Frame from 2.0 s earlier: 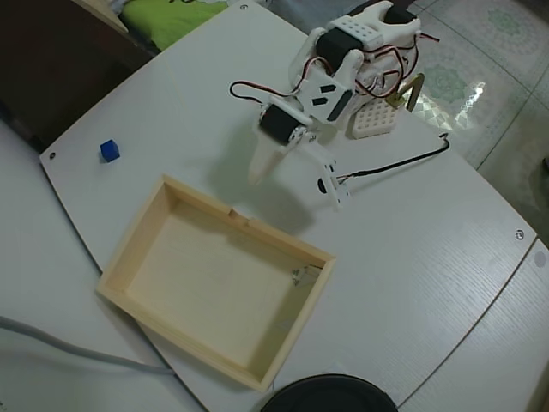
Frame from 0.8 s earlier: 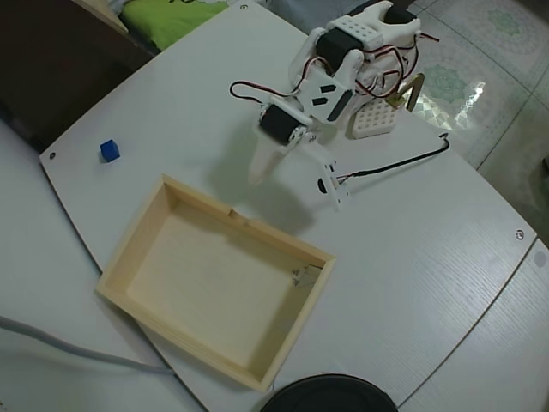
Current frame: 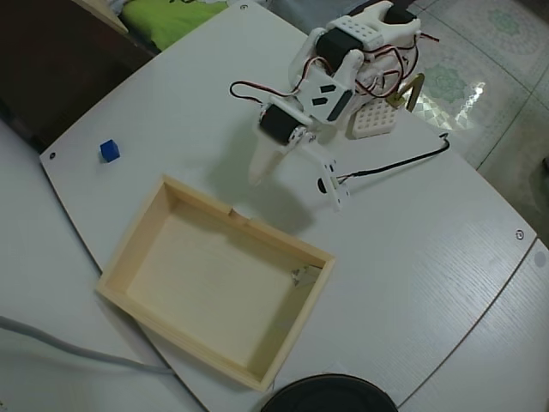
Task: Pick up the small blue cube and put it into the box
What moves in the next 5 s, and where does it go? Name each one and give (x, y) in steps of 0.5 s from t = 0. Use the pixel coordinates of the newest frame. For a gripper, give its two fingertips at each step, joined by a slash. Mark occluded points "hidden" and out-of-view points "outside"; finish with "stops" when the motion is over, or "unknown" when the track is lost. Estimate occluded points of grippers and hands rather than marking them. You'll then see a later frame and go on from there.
white robot gripper: (252, 182)/(256, 184) (237, 161)/(243, 164) (196, 33)/(206, 56) (108, 61)/(136, 70) (69, 116)/(103, 112) (68, 136)/(103, 133) (80, 140)/(112, 139) (91, 149)/(120, 148) (93, 152)/(121, 150) (97, 153)/(120, 151) (100, 154)/(119, 151)

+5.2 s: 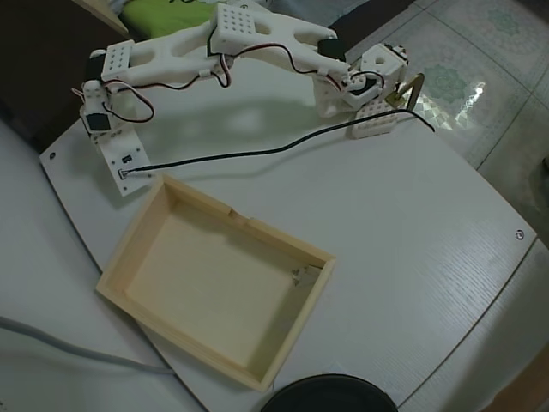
small blue cube: hidden hidden (75, 100) (68, 92) (95, 92) (207, 157) (244, 215) (228, 275) (204, 336) stops
white robot gripper: (101, 154)/(119, 151) (86, 137)/(105, 135) (70, 115)/(90, 110) (53, 101)/(79, 94) (77, 106)/(107, 97) (192, 178)/(212, 161) (232, 233)/(246, 214) (233, 241)/(248, 214) (231, 239)/(246, 202) (215, 124)/(231, 109) (208, 116)/(219, 115)

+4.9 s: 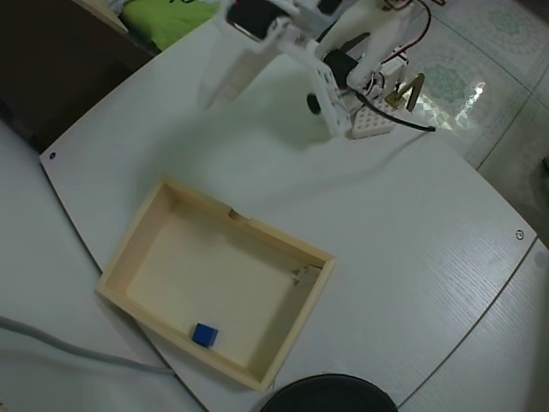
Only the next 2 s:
white robot gripper: (202, 107)/(214, 106) (233, 152)/(243, 151) (248, 165)/(253, 166) (251, 174)/(255, 176) (248, 173)/(252, 175)

